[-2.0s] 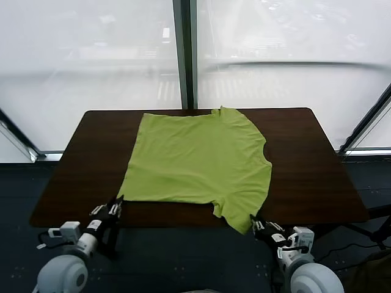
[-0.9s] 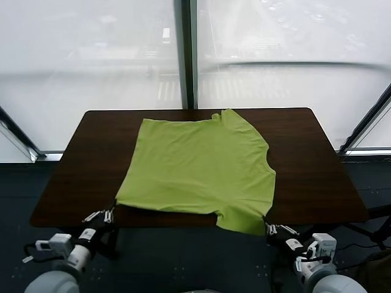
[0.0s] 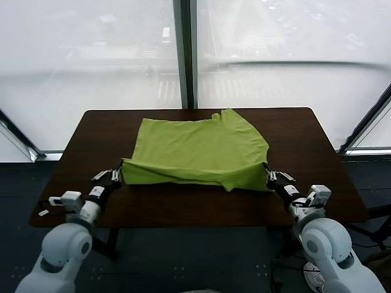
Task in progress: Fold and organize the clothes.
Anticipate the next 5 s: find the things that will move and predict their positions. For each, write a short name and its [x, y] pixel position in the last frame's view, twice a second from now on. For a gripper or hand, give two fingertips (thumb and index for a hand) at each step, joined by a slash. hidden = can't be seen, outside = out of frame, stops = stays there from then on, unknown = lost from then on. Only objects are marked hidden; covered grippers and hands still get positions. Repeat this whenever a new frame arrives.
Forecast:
lime green t-shirt: [200, 156] [200, 151] [200, 150] [201, 150] [201, 150] [202, 150] [202, 150] [202, 151] [202, 155] [202, 164] [201, 172]
left gripper: [121, 161]/[123, 161] [123, 154]/[125, 154] [125, 146]/[126, 147] [121, 145]/[132, 147] [118, 158]/[136, 158] [118, 169]/[138, 169] [124, 173]/[137, 173] [128, 175]/[131, 175] [126, 182]/[127, 182] [122, 196]/[124, 196] [114, 205]/[117, 206]
right gripper: [263, 163]/[265, 162] [255, 151]/[257, 151] [254, 152]/[255, 151] [253, 152]/[263, 151] [256, 163]/[274, 161] [255, 177]/[277, 173] [257, 180]/[272, 177] [265, 183]/[269, 182] [270, 190]/[272, 189] [276, 198]/[278, 197] [279, 205]/[282, 204]
human hand: outside outside [390, 84]/[381, 92] [390, 84]/[381, 91] outside [390, 98]/[384, 105] [390, 99]/[385, 107] [390, 99]/[385, 107] [390, 100]/[386, 107] outside outside

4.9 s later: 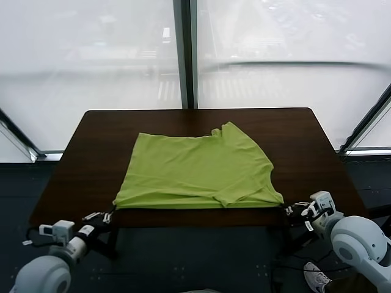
left gripper: [114, 206]/[116, 206] [112, 204]/[119, 205] [97, 195]/[122, 195] [108, 159]/[130, 162] [124, 142]/[141, 142] [132, 138]/[146, 136] [138, 135]/[148, 133] [141, 134]/[146, 133] [140, 135]/[142, 134] [136, 134]/[138, 133] [132, 132]/[134, 132]
right gripper: [280, 204]/[282, 204] [277, 208]/[282, 205] [266, 193]/[288, 184] [256, 148]/[277, 143] [241, 134]/[256, 129] [238, 134]/[250, 130] [237, 134]/[245, 132] [238, 135]/[243, 133] [241, 134]/[243, 133] [241, 129]/[243, 128] [241, 124]/[243, 123]
human hand: outside outside outside [389, 79]/[382, 86] [383, 75]/[370, 84] [381, 74]/[368, 83] [379, 74]/[367, 84] [378, 75]/[366, 85] [378, 76]/[367, 86] [384, 76]/[376, 84] [390, 76]/[385, 83]

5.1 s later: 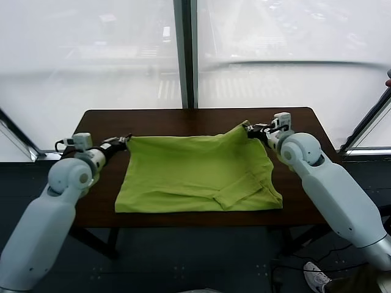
lime green t-shirt: [200, 173] [199, 176] [200, 183] [200, 186] stops
left gripper: [129, 134]/[131, 134] [125, 142]/[126, 142] [129, 154]/[131, 154] [125, 168]/[127, 168] [121, 180]/[125, 180] [115, 184]/[127, 184] [111, 172]/[133, 171] [119, 169]/[139, 168] [125, 167]/[141, 166] [131, 166]/[139, 165] [132, 165]/[134, 165]
right gripper: [243, 125]/[244, 125] [255, 136]/[257, 136] [263, 154]/[265, 153] [262, 171]/[264, 170] [262, 181]/[265, 179] [259, 177]/[270, 171] [259, 160]/[279, 153] [257, 160]/[275, 155] [256, 160]/[271, 157] [258, 161]/[267, 158] [262, 159]/[264, 158]
human hand: [390, 76]/[386, 84] outside outside outside outside outside outside [390, 96]/[384, 104] stops

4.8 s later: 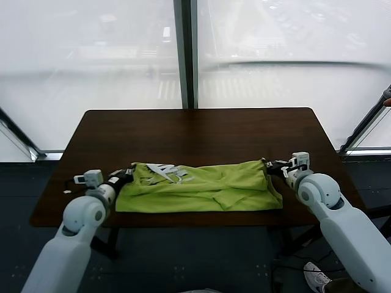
lime green t-shirt: [200, 188] [199, 187] [199, 187] [199, 187] [199, 187] [199, 187] [199, 187] [200, 187] [197, 187] [162, 185] [156, 183]
left gripper: [134, 165]/[136, 165] [129, 165]/[131, 165] [119, 166]/[131, 165] [114, 169]/[132, 166] [123, 178]/[130, 176] [128, 183]/[133, 181] [135, 185]/[141, 182] [141, 187]/[145, 185] [136, 190]/[139, 189] [100, 181]/[103, 180] [104, 171]/[107, 170]
right gripper: [261, 160]/[264, 159] [263, 159]/[265, 157] [258, 153]/[271, 150] [255, 145]/[276, 139] [274, 143]/[299, 137] [276, 145]/[301, 139] [274, 147]/[299, 141] [275, 147]/[300, 141] [277, 146]/[303, 140] [273, 142]/[299, 138] [271, 142]/[296, 138]
human hand: [390, 95]/[384, 103] [390, 95]/[382, 104] [390, 94]/[385, 102] outside [389, 103]/[379, 112] [390, 107]/[383, 115] outside outside [390, 107]/[387, 113] [388, 89]/[373, 103] outside

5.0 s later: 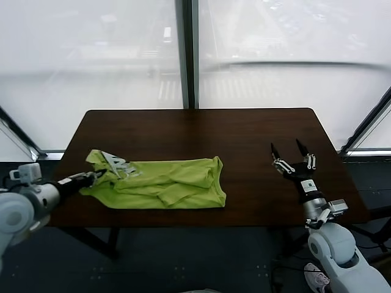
lime green t-shirt: [156, 183] [178, 183] [187, 183] [188, 183] [188, 184] [188, 184] [188, 185] [188, 185] [193, 184] [229, 178] [266, 172]
left gripper: [104, 171]/[107, 170] [164, 169]/[166, 168] [196, 168]/[199, 167] [200, 173]/[203, 172] [210, 178]/[213, 176] [187, 168]/[198, 168] [164, 158]/[183, 160] [142, 161]/[164, 162] [135, 165]/[158, 165] [136, 165]/[159, 166] [139, 165]/[161, 166]
right gripper: [271, 142]/[296, 138] [290, 156]/[317, 154] [296, 162]/[324, 162] [297, 164]/[324, 164] [296, 165]/[324, 165] [266, 176]/[290, 171] [236, 186]/[256, 177] [215, 184]/[235, 179] [223, 183]/[231, 183] [261, 175]/[265, 176] [297, 167]/[304, 167]

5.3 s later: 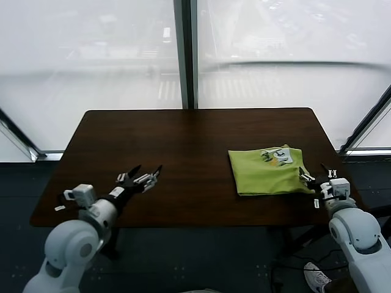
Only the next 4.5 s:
lime green t-shirt: [270, 172] [270, 172] [270, 172] [270, 172] [269, 172] [231, 171] [224, 167] [253, 163] [274, 164] [274, 164]
left gripper: [141, 164]/[162, 165] [142, 167]/[163, 167] [140, 171]/[161, 172] [139, 173]/[160, 174] [138, 174]/[159, 175] [125, 173]/[148, 174] [120, 171]/[142, 170] [123, 168]/[145, 166] [123, 165]/[145, 165] [108, 161]/[133, 164]
right gripper: [299, 167]/[321, 163] [276, 152]/[301, 148] [231, 172]/[254, 161] [228, 172]/[249, 162] [232, 172]/[243, 166] [204, 162]/[207, 161] [222, 152]/[225, 152] [280, 147]/[287, 147] [299, 147]/[324, 145] [295, 144]/[323, 141]

